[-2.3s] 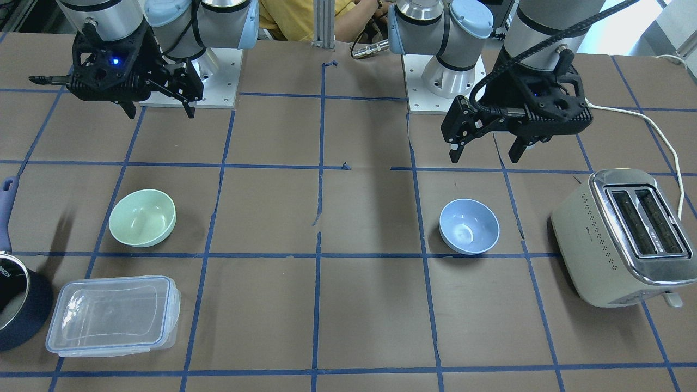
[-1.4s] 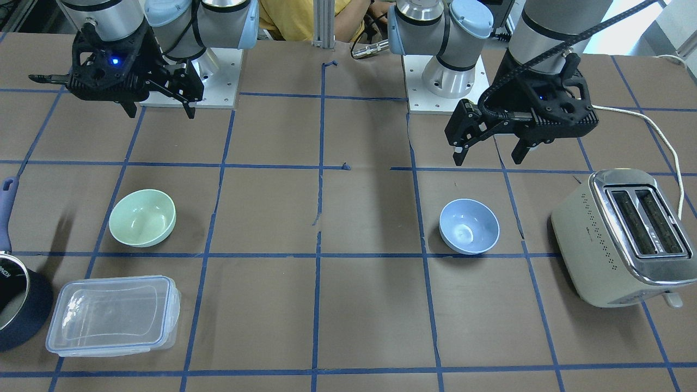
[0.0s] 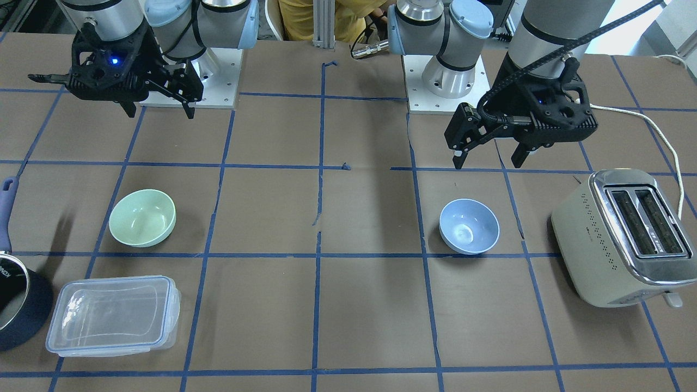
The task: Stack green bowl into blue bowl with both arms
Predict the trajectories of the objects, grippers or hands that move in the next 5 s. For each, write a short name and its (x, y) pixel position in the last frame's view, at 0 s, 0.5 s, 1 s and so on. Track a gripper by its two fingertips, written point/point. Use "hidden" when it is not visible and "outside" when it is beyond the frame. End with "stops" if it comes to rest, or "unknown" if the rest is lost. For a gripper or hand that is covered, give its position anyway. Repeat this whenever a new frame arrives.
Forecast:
green bowl: (143, 218) (143, 218) (143, 218) (143, 218) (143, 218) (143, 218) (141, 220) (132, 228) (123, 237) (113, 244) (119, 250)
blue bowl: (469, 226) (469, 226) (469, 226) (469, 226) (469, 226) (464, 224) (443, 222) (397, 231) (352, 240) (320, 248) (319, 250)
robot's left gripper: (515, 162)/(461, 165) (512, 167)/(460, 170) (532, 195)/(488, 197) (529, 208)/(491, 211) (510, 215)/(482, 215) (494, 218)/(489, 218) (473, 221)/(471, 221) (403, 235)/(401, 235) (363, 241)/(361, 241) (352, 241)/(351, 241) (363, 244)/(349, 244)
robot's right gripper: (190, 116)/(137, 115) (190, 116)/(136, 115) (190, 116)/(136, 115) (187, 138)/(135, 136) (171, 188)/(122, 186) (182, 236)/(138, 236) (190, 236)/(149, 235) (181, 232)/(149, 231) (162, 236)/(159, 235) (148, 245)/(145, 244) (143, 248)/(141, 247)

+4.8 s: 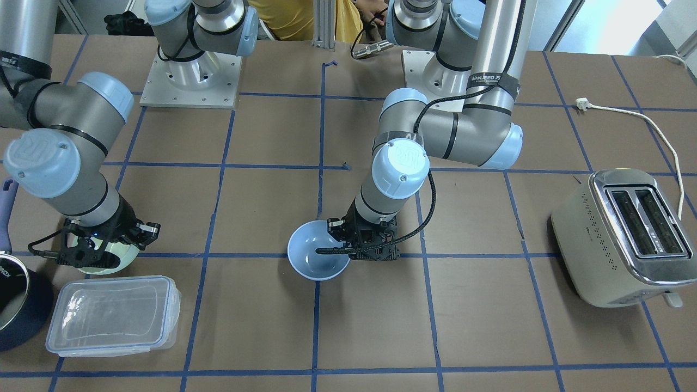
green bowl: (107, 247) (133, 253) (182, 251) (248, 243) (289, 239) (308, 237) (318, 238) (319, 241) stops
robot's left gripper: (353, 241)/(349, 241) (399, 243)/(366, 243) (482, 204)/(427, 202) (530, 168)/(474, 168) (511, 162)/(457, 164) (504, 162)/(450, 163) (504, 164)/(450, 165) (504, 164)/(450, 165) (505, 166)/(451, 167) (507, 174)/(452, 176) (506, 174)/(451, 176)
robot's right gripper: (144, 246)/(142, 245) (157, 251)/(154, 251) (222, 255)/(219, 254) (293, 251)/(291, 250) (331, 247)/(328, 246) (345, 242)/(343, 242) (353, 244)/(338, 240) (357, 253)/(313, 242) (305, 251)/(254, 240) (254, 207)/(201, 203) (214, 150)/(162, 147)

